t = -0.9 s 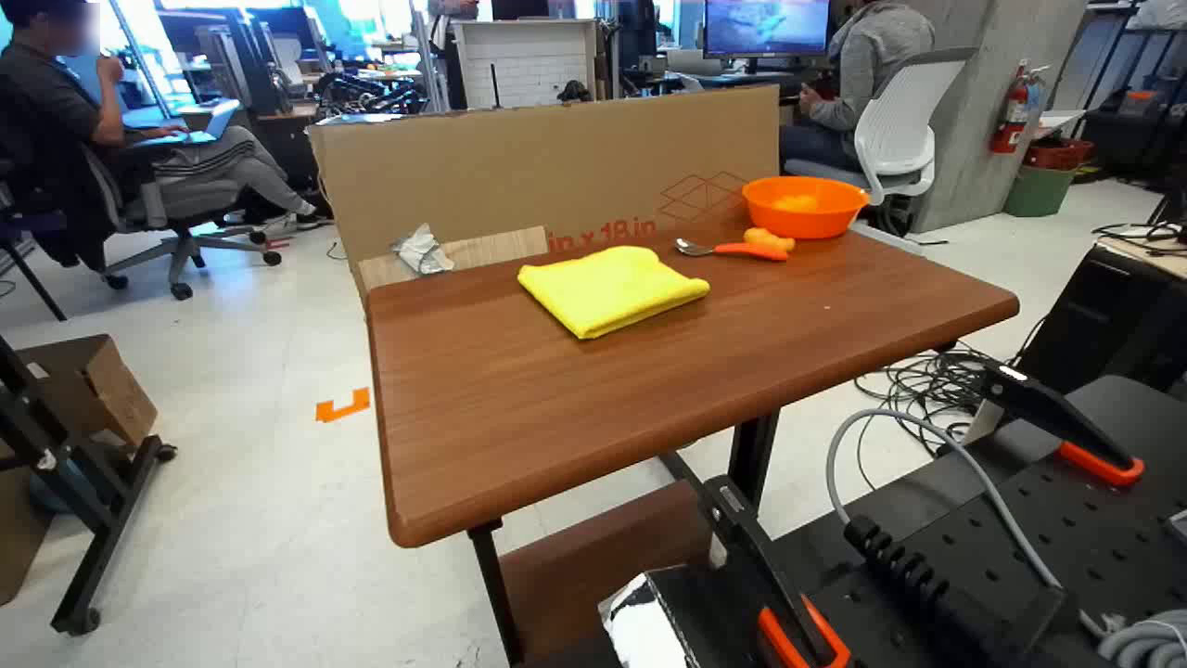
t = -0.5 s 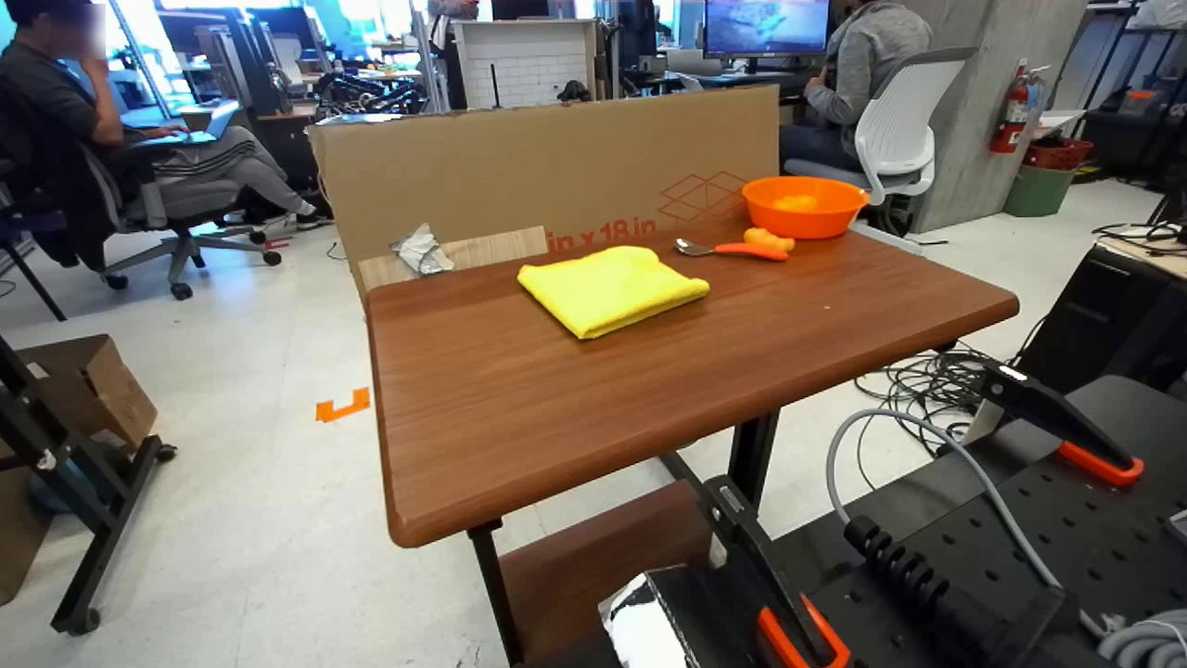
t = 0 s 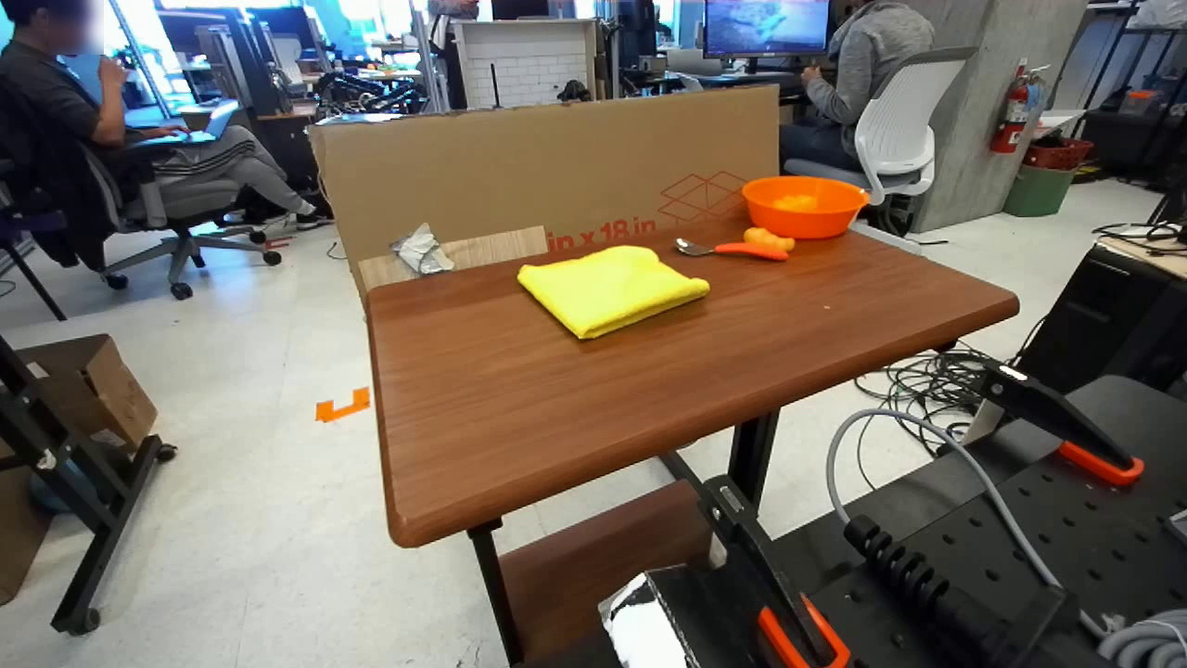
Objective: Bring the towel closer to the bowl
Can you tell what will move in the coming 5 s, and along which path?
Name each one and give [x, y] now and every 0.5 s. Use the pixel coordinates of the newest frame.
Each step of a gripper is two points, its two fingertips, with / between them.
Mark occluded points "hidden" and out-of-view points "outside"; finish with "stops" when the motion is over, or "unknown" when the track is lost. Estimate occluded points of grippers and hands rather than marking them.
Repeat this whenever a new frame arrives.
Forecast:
yellow folded towel: [612, 289] [612, 289] [612, 289] [612, 289] [612, 289] [612, 289] [612, 289] [614, 288] [630, 284] [654, 279] [679, 275]
gripper: outside outside [643, 55]/[488, 37] [609, 122]/[484, 103] [612, 172]/[505, 157] [624, 215]/[529, 204] [640, 254]/[553, 250] [649, 292]/[568, 291] [664, 289]/[584, 289] [689, 292]/[611, 293] [711, 298]/[633, 301]

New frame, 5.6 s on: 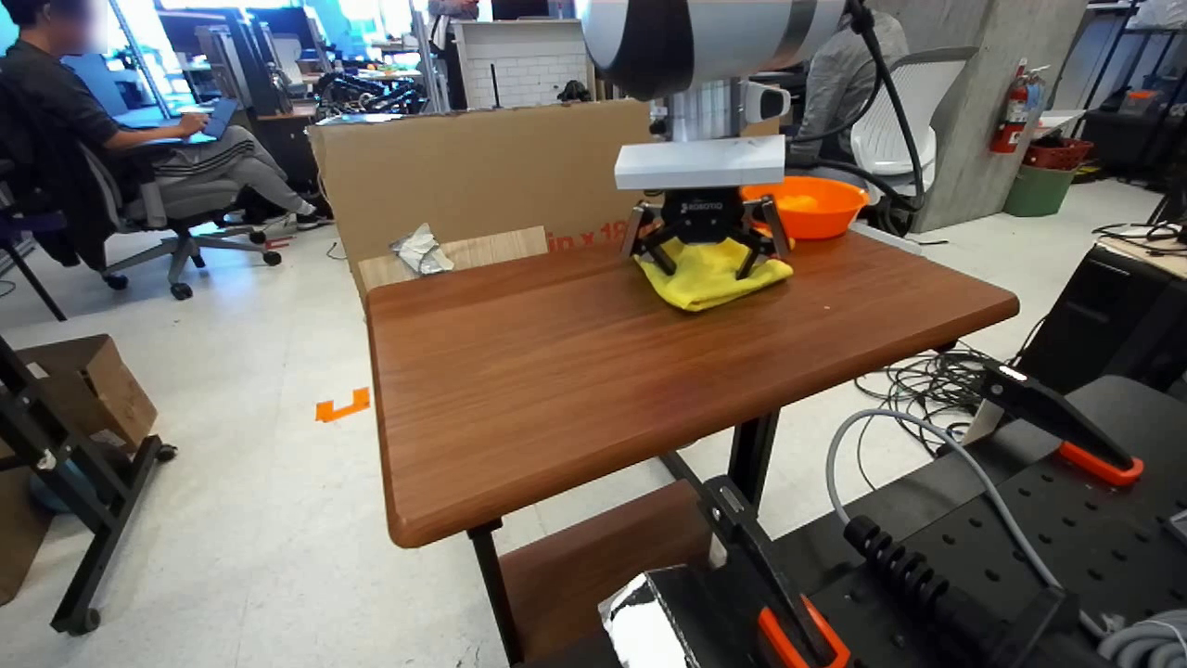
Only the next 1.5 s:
yellow folded towel: [710, 269] [740, 266] [750, 265] [751, 264]
gripper: [745, 291]/[669, 292] [777, 285]/[700, 283] [790, 279]/[711, 275] [788, 268]/[707, 261]

